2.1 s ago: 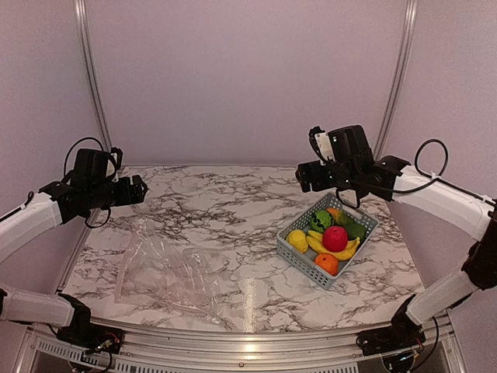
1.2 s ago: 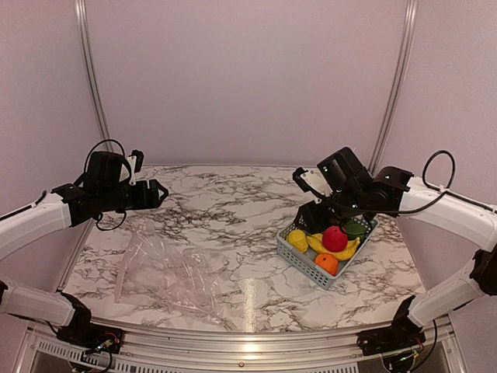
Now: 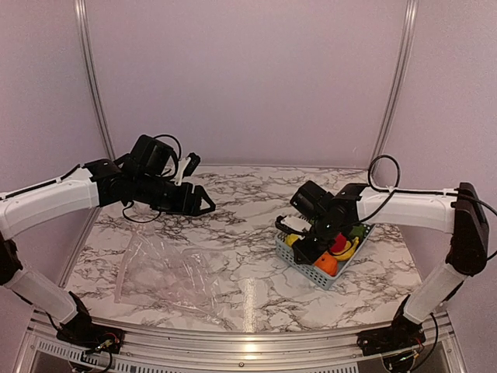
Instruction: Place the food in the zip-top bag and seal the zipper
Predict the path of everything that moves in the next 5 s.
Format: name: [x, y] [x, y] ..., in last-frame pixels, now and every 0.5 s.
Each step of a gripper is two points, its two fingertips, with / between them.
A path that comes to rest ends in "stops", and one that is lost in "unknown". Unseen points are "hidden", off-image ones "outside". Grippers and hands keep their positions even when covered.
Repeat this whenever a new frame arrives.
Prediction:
clear zip-top bag: [167, 274] [167, 274] [167, 274] [167, 274] [167, 274] [167, 274] [167, 274] [167, 274] [167, 274] [172, 270] [185, 262]
gray plastic basket: [325, 241] [300, 249] [304, 246] [304, 246] [304, 245] [306, 237] [312, 226] stops
red toy apple: [334, 239] hidden hidden [308, 245] [307, 245] [309, 235] [316, 221] [320, 219] stops
green striped toy watermelon: hidden hidden hidden [292, 230] [292, 230] [292, 229] hidden [294, 215] stops
yellow toy bananas: [332, 248] [309, 255] [312, 252] [312, 252] [312, 251] [313, 239] [317, 223] stops
yellow toy lemon: [296, 242] [272, 260] [279, 256] [279, 256] [279, 257] [290, 253] [305, 246] stops
toy orange: [325, 264] [311, 276] [314, 270] [314, 270] [314, 270] [320, 257] [329, 241] stops
dark green toy avocado: [353, 232] hidden hidden [325, 232] [324, 231] [319, 220] [315, 205] [318, 204] hidden hidden hidden
orange-green toy mango: hidden hidden hidden hidden [308, 219] [308, 218] hidden [294, 203] hidden hidden hidden
robot's left gripper: [197, 208]/[215, 208] [201, 205]/[219, 203] [195, 201]/[216, 198] [180, 206]/[201, 202] [164, 209]/[186, 204] [158, 214]/[180, 209] [157, 214]/[179, 210] [115, 215]/[144, 206] [112, 248]/[140, 239] [124, 255]/[142, 251] [136, 249]/[140, 248]
robot's right gripper: [295, 262]/[299, 259] [287, 278]/[287, 277] [284, 270]/[294, 252] [268, 214]/[286, 212] [269, 222]/[281, 223] [273, 228]/[274, 228] [278, 218]/[284, 218] [235, 214]/[251, 209] [205, 245]/[217, 236] [204, 266]/[208, 264] [226, 243]/[226, 243]

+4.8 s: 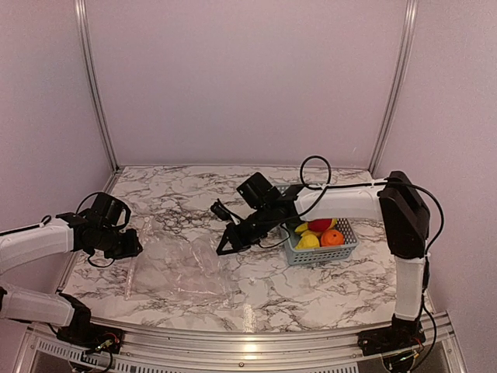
clear zip-top bag: [177, 267] [201, 250] [204, 249] [204, 249] [203, 246] [179, 197] [199, 204] [222, 249] [228, 261] stops
robot's left gripper: [135, 250]/[141, 249] [132, 243]/[143, 240] [139, 254]/[152, 249] [155, 242]/[166, 238] [167, 230]/[170, 228] [151, 179]/[151, 179] [194, 185]/[195, 186] [208, 221]/[218, 231] [210, 228]/[219, 238] [185, 246]/[195, 255] [162, 229]/[176, 234]
robot's right gripper: [218, 253]/[218, 253] [243, 240]/[243, 240] [247, 244]/[247, 244] [247, 247]/[247, 247] [246, 248]/[246, 248] [246, 239]/[255, 237] [257, 208]/[268, 207] [262, 231]/[272, 232] [254, 235]/[260, 234] [235, 289]/[241, 279] [239, 280]/[243, 273]

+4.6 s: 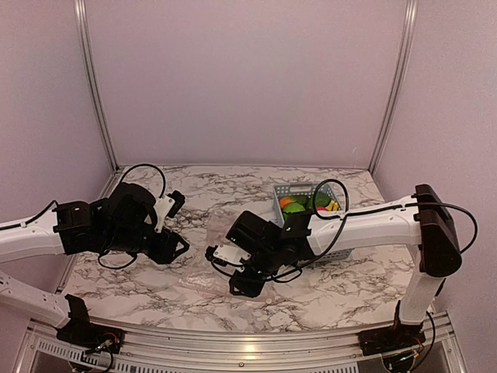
clear zip-top bag: [228, 261] [230, 256] [231, 247] [228, 220] [220, 205] [219, 207] [217, 208] [217, 211] [219, 216] stops
robot's left gripper: [176, 240]/[188, 247] [159, 227]/[172, 232] [159, 223]/[173, 229] [150, 219]/[168, 222] [181, 219]/[194, 216] [191, 199]/[201, 196] [189, 183]/[193, 179] [185, 171]/[191, 165] [192, 167]/[197, 163] [193, 173]/[196, 171] [200, 181]/[204, 179]
robot's right gripper: [233, 291]/[239, 281] [240, 275]/[246, 266] [249, 280]/[255, 269] [247, 251]/[247, 251] [226, 218]/[226, 218] [219, 212]/[219, 212] [217, 211]/[217, 211] [219, 215]/[219, 215] [219, 216]/[219, 216] [218, 215]/[218, 215] [216, 213]/[216, 213]

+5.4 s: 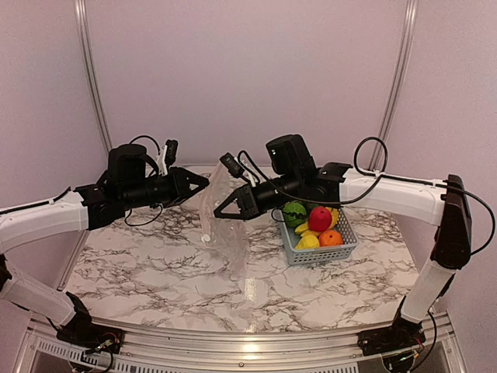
clear zip-top bag: [224, 218] [225, 219] [224, 219] [226, 225] [227, 226] [228, 226] [230, 221] [234, 206] [208, 193] [202, 194] [213, 196]
robot's left gripper: [205, 185]/[208, 182] [212, 196]/[212, 196] [192, 183]/[201, 176] [196, 186]/[203, 181] [203, 193]/[206, 190] [207, 190]/[208, 189] [207, 193]/[207, 193] [193, 193]/[193, 193] [186, 165]/[186, 165] [192, 156]/[192, 156] [197, 168]/[199, 166]
robot's right gripper: [216, 214]/[216, 214] [216, 214]/[216, 214] [221, 221]/[221, 221] [222, 224]/[222, 224] [222, 225]/[222, 225] [222, 225]/[222, 225] [226, 224]/[226, 224] [251, 198]/[254, 198] [196, 164]/[211, 162] [198, 182]/[217, 179] [228, 180]/[228, 180]

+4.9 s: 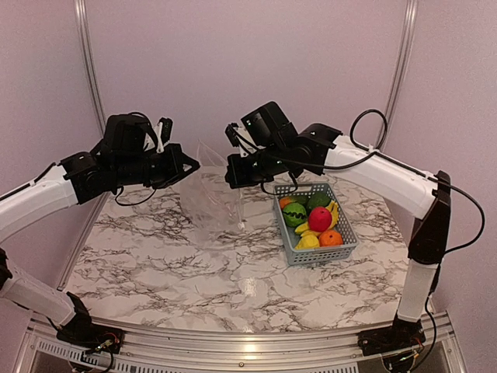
clear zip-top bag: [211, 196] [223, 194] [230, 197] [228, 190] [176, 185] [184, 210] [191, 220] [194, 220] [204, 222] [216, 215] [219, 206]
red toy apple: [320, 219] [320, 219] [320, 219] [320, 219] [320, 219] [320, 219] [314, 221] [317, 212] [272, 179] [245, 182] [246, 186]
robot's left gripper: [198, 166]/[198, 166] [207, 180]/[221, 172] [212, 189]/[217, 186] [202, 186]/[202, 186] [157, 174]/[157, 174] [186, 198]/[186, 198] [197, 206]/[197, 206] [201, 205]/[201, 205] [218, 208]/[218, 208] [230, 199]/[230, 199] [229, 186]/[229, 186]
robot's right gripper: [227, 179]/[227, 179] [228, 179]/[228, 179] [228, 185]/[228, 185] [254, 176]/[260, 178] [270, 165]/[286, 169] [307, 208]/[327, 211] [307, 216]/[328, 218] [311, 213]/[325, 214] [271, 179]/[283, 180] [238, 189]/[247, 188] [242, 190]/[254, 189]

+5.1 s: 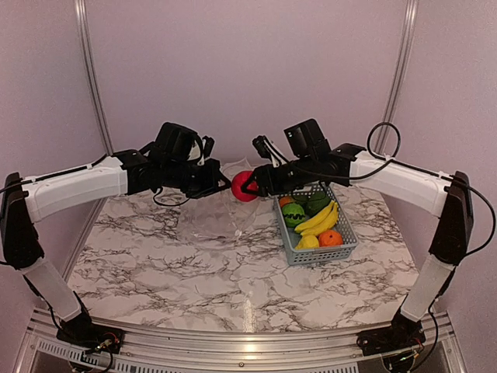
clear zip-top bag: [219, 204] [215, 202] [197, 195] [197, 211] [201, 213] [202, 213] [203, 213] [206, 214] [210, 215] [212, 211] [217, 208]
red toy apple: [246, 186] [232, 196] [197, 212] [188, 221] [190, 222] [190, 222] [191, 222] [193, 223] [197, 224] [200, 223] [203, 225]
green striped toy watermelon: [293, 215] [293, 215] [293, 215] [293, 215] [293, 215] [294, 215] [293, 205] [279, 180] [246, 174] [236, 183] [243, 190]
robot's left gripper: [230, 185]/[230, 185] [230, 185]/[230, 185] [181, 167]/[181, 167] [208, 198]/[208, 198] [213, 198]/[213, 198] [214, 199]/[214, 199] [214, 199]/[214, 199] [219, 201]/[219, 201] [228, 198]/[228, 198] [228, 192]/[228, 192] [223, 186]/[223, 186]
robot's right gripper: [243, 190]/[254, 189] [235, 185]/[253, 185] [286, 158]/[303, 162] [289, 194]/[309, 197] [286, 205]/[307, 209] [284, 214]/[304, 217] [290, 205]/[308, 208] [267, 181]/[286, 180] [240, 177]/[254, 176] [232, 186]/[246, 185] [235, 195]/[252, 192]

